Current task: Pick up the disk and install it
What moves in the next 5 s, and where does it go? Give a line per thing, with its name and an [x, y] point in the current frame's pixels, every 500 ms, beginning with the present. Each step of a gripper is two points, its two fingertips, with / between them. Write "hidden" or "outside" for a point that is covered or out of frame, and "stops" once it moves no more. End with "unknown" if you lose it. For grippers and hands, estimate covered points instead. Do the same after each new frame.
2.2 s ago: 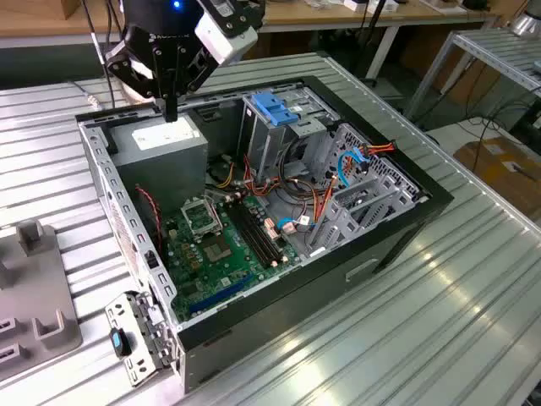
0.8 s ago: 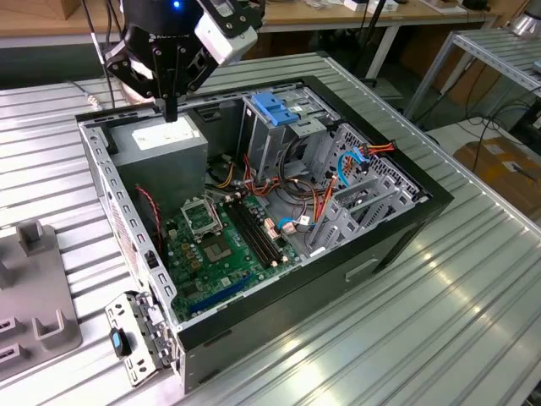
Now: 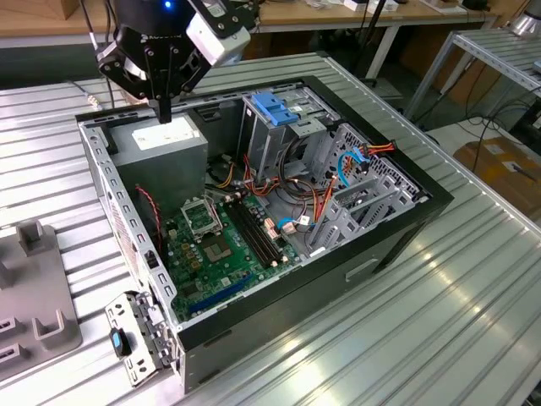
gripper: [168, 122]/[167, 122] [167, 122]/[166, 123] [166, 123]/[165, 123] [163, 123]/[163, 123] [160, 124]/[159, 124] [157, 125]/[156, 125] [154, 125]/[154, 125] [153, 125]/[153, 125] [151, 126]/[151, 126] [148, 126]/[148, 126] [144, 127]/[144, 127]

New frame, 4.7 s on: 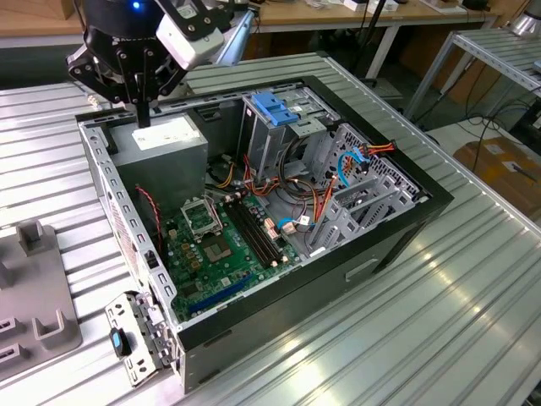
gripper: [147, 127]/[146, 127] [143, 128]/[142, 128] [136, 129]/[135, 129] [130, 130]/[129, 131] [123, 132]/[122, 132] [116, 133]/[115, 134] [110, 135]/[109, 135] [104, 136]/[104, 136] [97, 137]/[97, 138] [88, 139]/[88, 139] [80, 141]/[80, 141]

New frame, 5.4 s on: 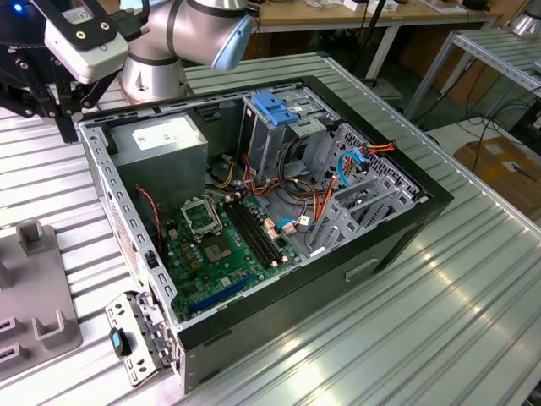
gripper: [75, 142]/[75, 142] [67, 144]/[67, 144] [53, 147]/[52, 147] [42, 150]/[41, 150] [31, 152]/[30, 152] [18, 155]/[17, 155] [7, 158]/[7, 158] [5, 158]/[4, 158] [3, 159]/[2, 159] [0, 159]/outside outside

